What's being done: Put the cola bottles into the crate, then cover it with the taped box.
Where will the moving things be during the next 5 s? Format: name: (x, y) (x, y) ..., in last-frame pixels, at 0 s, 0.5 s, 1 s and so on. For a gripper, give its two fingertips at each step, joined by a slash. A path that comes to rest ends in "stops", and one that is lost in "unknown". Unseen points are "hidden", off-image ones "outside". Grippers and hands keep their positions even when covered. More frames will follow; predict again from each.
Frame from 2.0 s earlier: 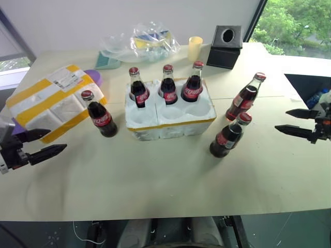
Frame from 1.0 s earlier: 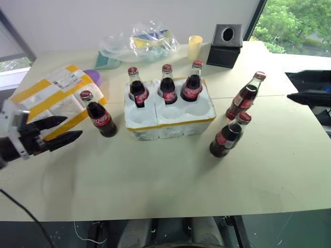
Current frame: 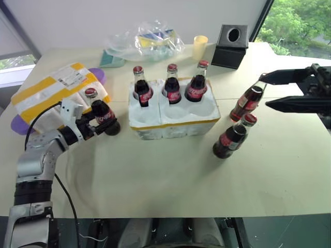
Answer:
glass cola bottle: (104, 114) (97, 83) (131, 77) (144, 102) (145, 109) stops
glass cola bottle: (232, 137) (232, 137) (232, 137) (232, 137) (232, 137) (232, 137) (228, 136) (215, 130) (225, 118) (250, 98) (207, 84)
left gripper: (105, 111)/(117, 119) (106, 86)/(116, 95) (137, 79)/(145, 92) (147, 96)/(153, 114) (144, 102)/(150, 124) (137, 116)/(139, 141) (134, 119)/(134, 145) (135, 116)/(136, 142) (134, 113)/(136, 139) (133, 113)/(135, 138) (131, 110)/(134, 137)
right gripper: (259, 79)/(265, 103) (256, 86)/(260, 108) (260, 91)/(258, 111) (264, 91)/(258, 110) (261, 100)/(253, 117) (254, 125)/(244, 141) (241, 137)/(229, 151) (224, 133)/(211, 145) (223, 127)/(209, 134) (239, 113)/(224, 118) (201, 98)/(188, 107)

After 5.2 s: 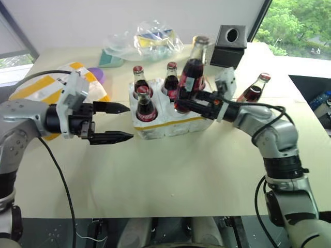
glass cola bottle: (190, 78) (176, 92) (176, 104) stops
glass cola bottle: (248, 100) (248, 100) (248, 100) (248, 100) (249, 99) (243, 86) (223, 76) (207, 94) (199, 101) (202, 100) (207, 101)
left gripper: (130, 110)/(134, 136) (130, 109)/(135, 135) (131, 106)/(135, 132) (134, 103)/(137, 129) (136, 103)/(139, 129) (134, 104)/(138, 130) (132, 103)/(137, 129) (130, 103)/(135, 129) (102, 101)/(113, 126) (38, 118)/(55, 134) (6, 144)/(18, 151)
right gripper: (186, 92)/(174, 102) (179, 100)/(168, 109) (219, 100)/(203, 109) (263, 104)/(242, 106) (257, 97)/(239, 99) (242, 81)/(227, 85) (221, 71)/(206, 79) (204, 87)/(191, 100) (217, 82)/(206, 100) (238, 75)/(233, 94) (229, 79)/(227, 100)

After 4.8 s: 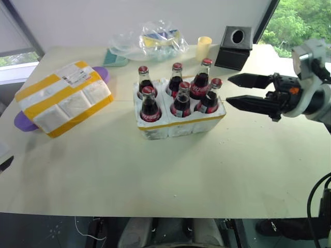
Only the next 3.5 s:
foam box with yellow tape: (61, 100) (62, 99) (64, 97) (64, 89) (124, 38) (176, 57) (180, 58) (180, 79)
left gripper: (0, 150)/(13, 156) (15, 134)/(24, 144) (31, 118)/(34, 132) (31, 103)/(35, 116) (60, 47)/(64, 62) (114, 57)/(116, 70) (122, 49)/(123, 62) (131, 68)/(132, 80)
right gripper: (228, 79)/(226, 100) (232, 79)/(229, 101) (237, 79)/(233, 103) (245, 92)/(238, 113) (249, 95)/(241, 114) (247, 94)/(238, 109) (249, 93)/(238, 109) (250, 93)/(239, 108)

